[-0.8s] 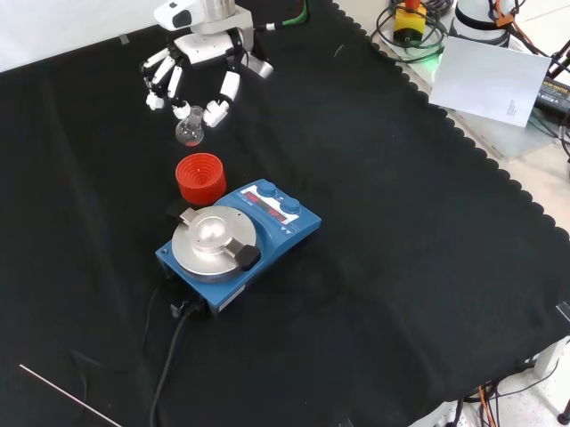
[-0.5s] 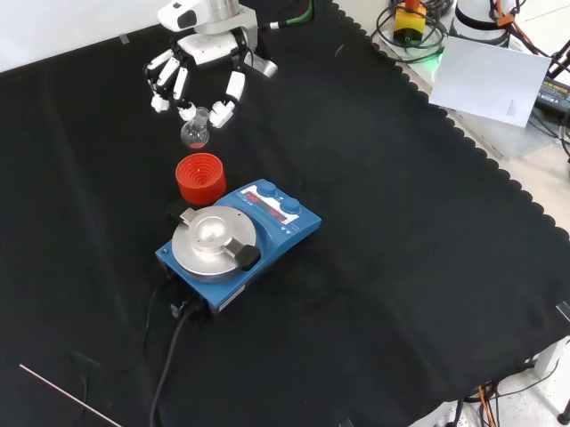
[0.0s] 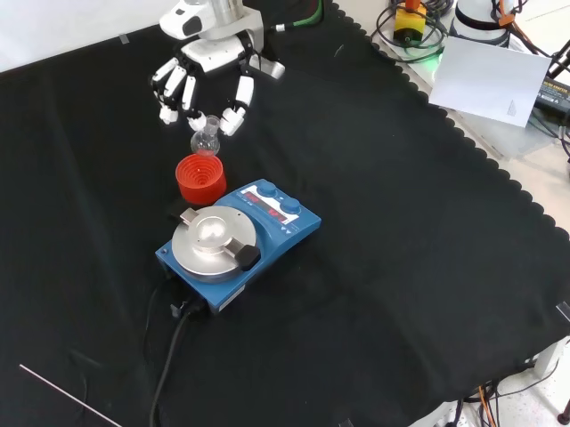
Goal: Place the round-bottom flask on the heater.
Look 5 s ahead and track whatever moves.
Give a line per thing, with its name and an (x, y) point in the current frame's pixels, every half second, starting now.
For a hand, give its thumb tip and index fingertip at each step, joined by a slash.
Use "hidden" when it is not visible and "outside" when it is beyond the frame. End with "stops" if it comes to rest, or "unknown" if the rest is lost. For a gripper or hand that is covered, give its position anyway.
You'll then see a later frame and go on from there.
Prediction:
round-bottom glass flask: (206, 140) (211, 154) (216, 174) (221, 193) (222, 206) (218, 213) (213, 213) (212, 216) (211, 219) (211, 222) (211, 224)
white five-fingered robot hand: (225, 131)/(200, 126) (232, 142)/(205, 140) (236, 162)/(209, 161) (240, 178)/(213, 181) (240, 191)/(214, 196) (236, 197)/(210, 204) (230, 197)/(203, 204) (229, 200)/(202, 206) (228, 203)/(201, 210) (227, 207)/(199, 215) (227, 208)/(194, 219)

